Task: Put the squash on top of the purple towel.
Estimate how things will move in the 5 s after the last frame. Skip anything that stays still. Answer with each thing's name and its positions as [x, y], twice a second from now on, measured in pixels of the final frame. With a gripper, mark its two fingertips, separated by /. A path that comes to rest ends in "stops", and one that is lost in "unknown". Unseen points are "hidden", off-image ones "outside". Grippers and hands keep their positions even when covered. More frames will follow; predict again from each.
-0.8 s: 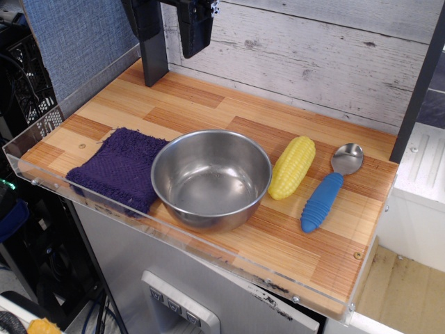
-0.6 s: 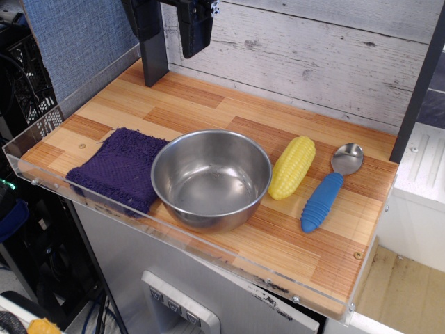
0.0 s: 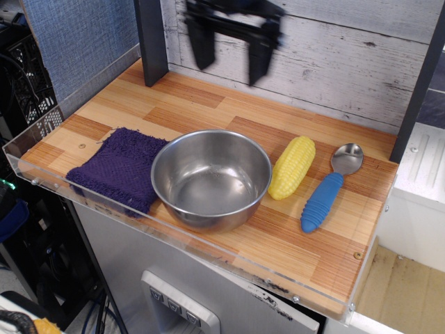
yellow toy corn cob: [292, 168] [292, 168] [292, 168] [286, 168] [281, 172] [283, 145] [244, 110] [144, 106] [112, 113] [101, 129] [110, 151]
steel bowl: [211, 180] [211, 180] [211, 180] [211, 180] [205, 182] [200, 182] stops
black robot gripper: [204, 68]/[255, 83] [275, 108]/[329, 122] [276, 132]/[327, 147] [260, 158]/[307, 174] [260, 170]/[299, 184] [267, 142]/[304, 153] [232, 102]/[271, 113] [137, 98]/[173, 113] [107, 108]/[139, 122] [96, 125]/[127, 138] [102, 148]/[132, 162]

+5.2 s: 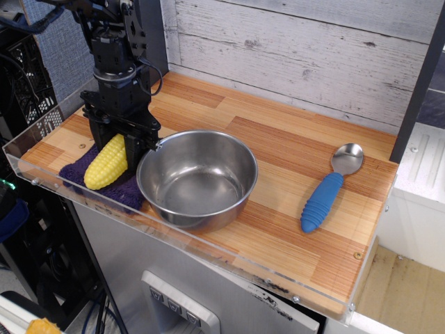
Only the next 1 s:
black robot gripper: [106, 157]/[135, 172] [89, 116]/[129, 134] [60, 65]/[108, 83]

